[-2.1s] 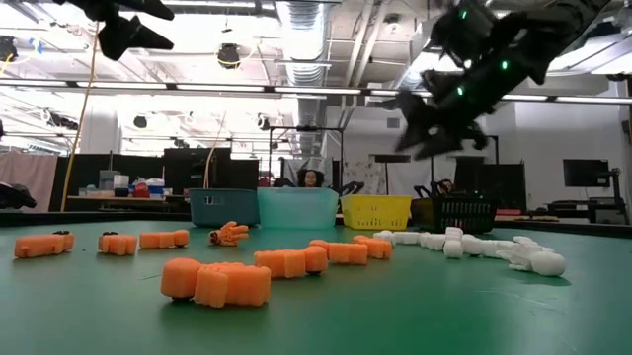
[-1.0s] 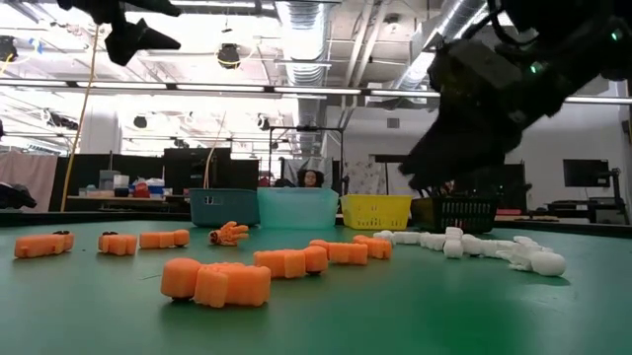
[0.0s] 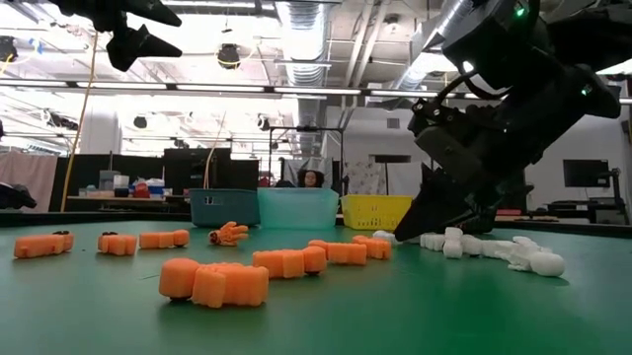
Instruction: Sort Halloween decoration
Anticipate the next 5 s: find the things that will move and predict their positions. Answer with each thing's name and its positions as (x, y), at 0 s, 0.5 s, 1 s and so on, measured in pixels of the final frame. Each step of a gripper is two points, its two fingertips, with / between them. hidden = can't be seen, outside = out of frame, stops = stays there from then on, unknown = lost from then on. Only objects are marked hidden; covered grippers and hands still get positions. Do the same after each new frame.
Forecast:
white toy limb piece: (404, 238) (384, 229) (363, 221) (360, 233) (366, 236) (365, 236) (360, 235) stops
small white toy piece: (382, 238) (382, 238) (382, 238) (382, 238) (382, 238) (382, 238) hidden hidden hidden hidden (309, 162)
robot's left gripper: (182, 54)/(183, 27) (182, 54)/(183, 27) (182, 54)/(183, 27) (182, 54)/(183, 28) (180, 57)/(181, 31) (180, 57)/(181, 31) (178, 61)/(179, 35) stops
robot's right gripper: (409, 253)/(414, 254) (389, 231)/(390, 231) (341, 164)/(342, 164) (309, 133)/(309, 133) (351, 179)/(350, 181) (360, 184)/(353, 185) (363, 229)/(355, 225) (368, 246)/(364, 243) (340, 221)/(340, 221) (294, 155)/(294, 155) (309, 157)/(315, 158)

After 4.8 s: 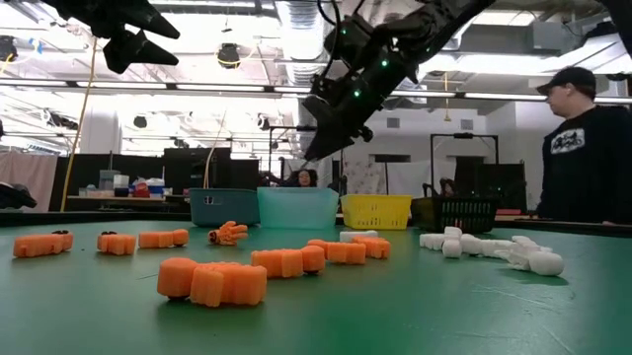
white toy limb piece: (358, 237) (358, 237) (358, 237) (358, 237) (358, 237) (358, 237) (352, 231) (322, 204) (295, 174) (294, 152) (303, 156)
robot's right gripper: (308, 157)/(310, 158) (303, 155)/(313, 158) (307, 159)/(310, 169) (332, 165)/(330, 170) (362, 210)/(359, 212) (354, 232)/(352, 232) (361, 259)/(361, 256) (341, 238)/(341, 238) (279, 168)/(280, 168) (290, 149)/(292, 150) (297, 153)/(305, 156)

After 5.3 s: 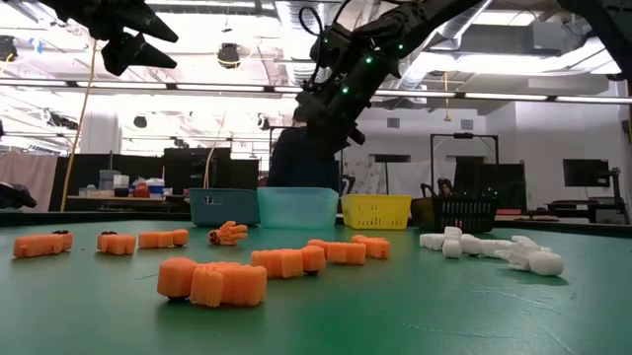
white toy hand: (441, 242) (441, 242) (441, 242) (441, 242) (441, 242) (441, 242) (442, 226) (443, 235) (440, 238) stops
robot's right gripper: (299, 158)/(309, 162) (392, 175)/(388, 182) (437, 199)/(422, 201) (436, 222)/(425, 220) (441, 223)/(428, 219) (452, 231)/(437, 226) (434, 232)/(424, 227) (418, 205)/(411, 204) (439, 246)/(423, 240) (426, 240)/(414, 233) (412, 216)/(398, 212)

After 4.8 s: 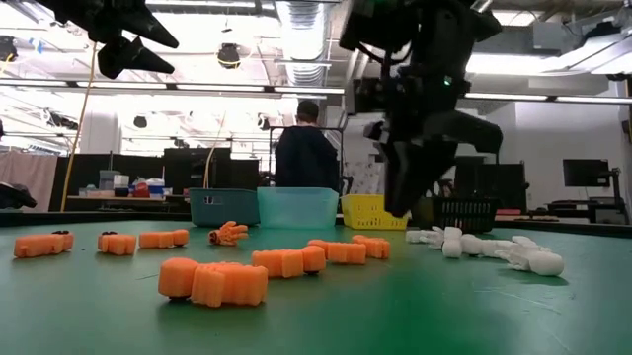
white toy limb piece: (420, 237) (420, 237) (419, 236) (414, 232) (409, 227) hidden hidden hidden hidden hidden hidden
robot's right gripper: (397, 216)/(387, 211) (420, 222)/(405, 219) (432, 236)/(415, 233) (424, 240)/(410, 235) (413, 234)/(412, 234) (299, 144)/(299, 144) (301, 137)/(303, 137) (303, 142)/(309, 144) (376, 163)/(370, 171) (428, 198)/(413, 202) (441, 234)/(425, 235)

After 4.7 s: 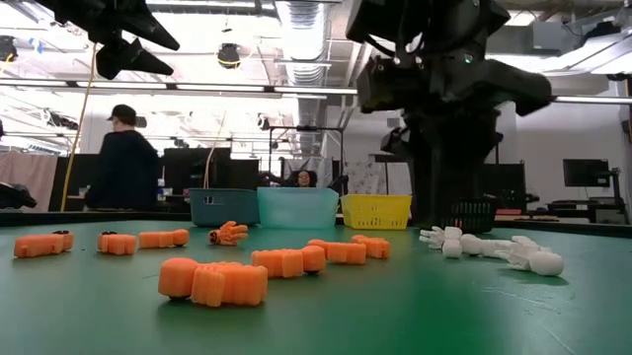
white toy hand: (437, 238) (434, 236) (415, 225) (358, 188) (294, 142) (307, 152) hidden hidden hidden hidden hidden
robot's right gripper: (436, 215)/(421, 217) (444, 243)/(430, 240) (427, 239)/(427, 239) (352, 186)/(352, 186) (287, 132)/(288, 132) (307, 158)/(307, 158) (306, 160)/(313, 161) (302, 135)/(308, 137) (391, 145)/(388, 150) (462, 175)/(435, 179) (456, 230)/(430, 227)

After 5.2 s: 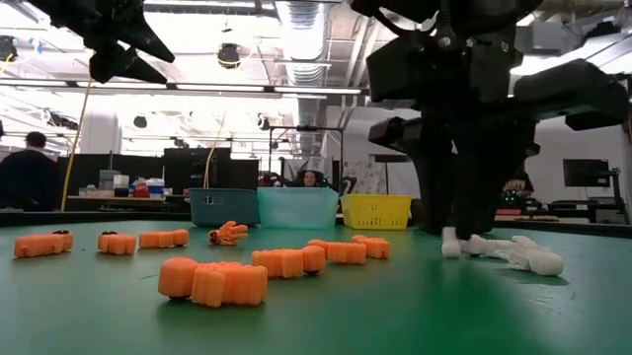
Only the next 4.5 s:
white toy limb piece: (450, 243) (450, 244) (437, 241) (367, 217) (312, 166) (297, 157) hidden hidden hidden hidden
robot's right gripper: (461, 234)/(434, 231) (458, 247)/(432, 243) (459, 260)/(451, 258) (361, 207)/(361, 207) (286, 143)/(286, 143) (293, 150)/(296, 150) (313, 161)/(317, 163) (412, 169)/(398, 175) (477, 177)/(452, 184) (486, 228)/(457, 224)

